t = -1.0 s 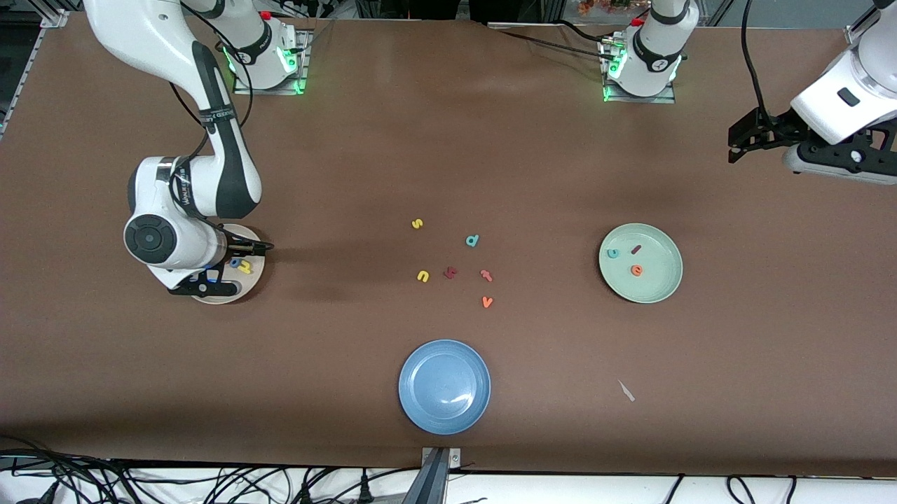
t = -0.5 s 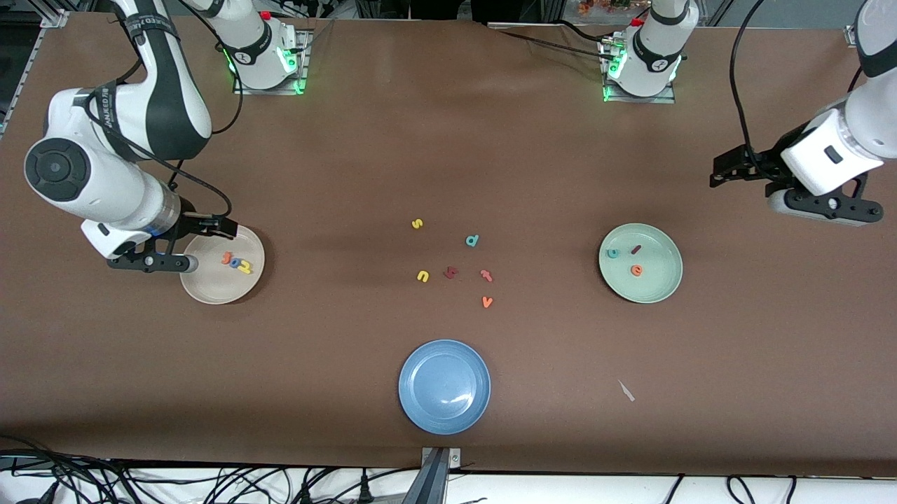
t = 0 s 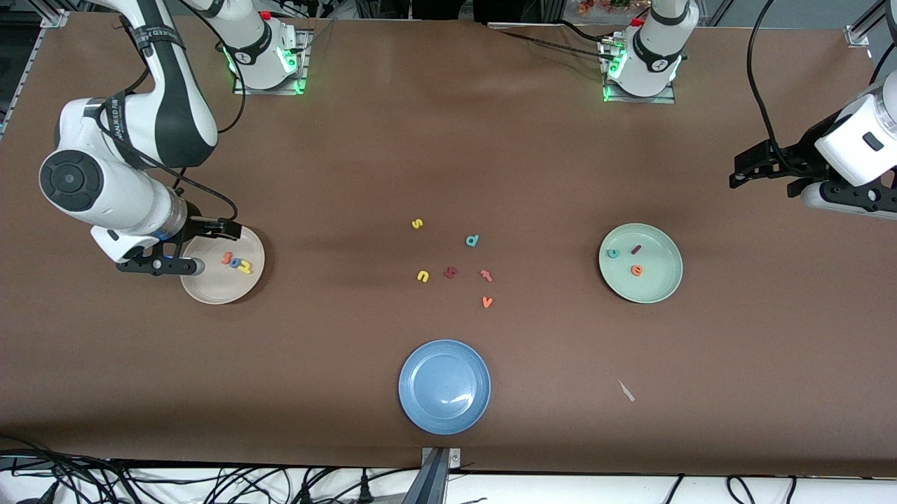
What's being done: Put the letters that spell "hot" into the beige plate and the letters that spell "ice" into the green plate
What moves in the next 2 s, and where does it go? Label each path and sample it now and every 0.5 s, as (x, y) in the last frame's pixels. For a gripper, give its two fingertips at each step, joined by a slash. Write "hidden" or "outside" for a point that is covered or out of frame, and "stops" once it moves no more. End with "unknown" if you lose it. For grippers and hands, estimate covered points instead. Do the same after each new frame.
robot's right gripper: (188, 233)/(232, 236) (171, 227)/(217, 230) (134, 204)/(183, 208) (93, 177)/(145, 183) (74, 154)/(126, 162)

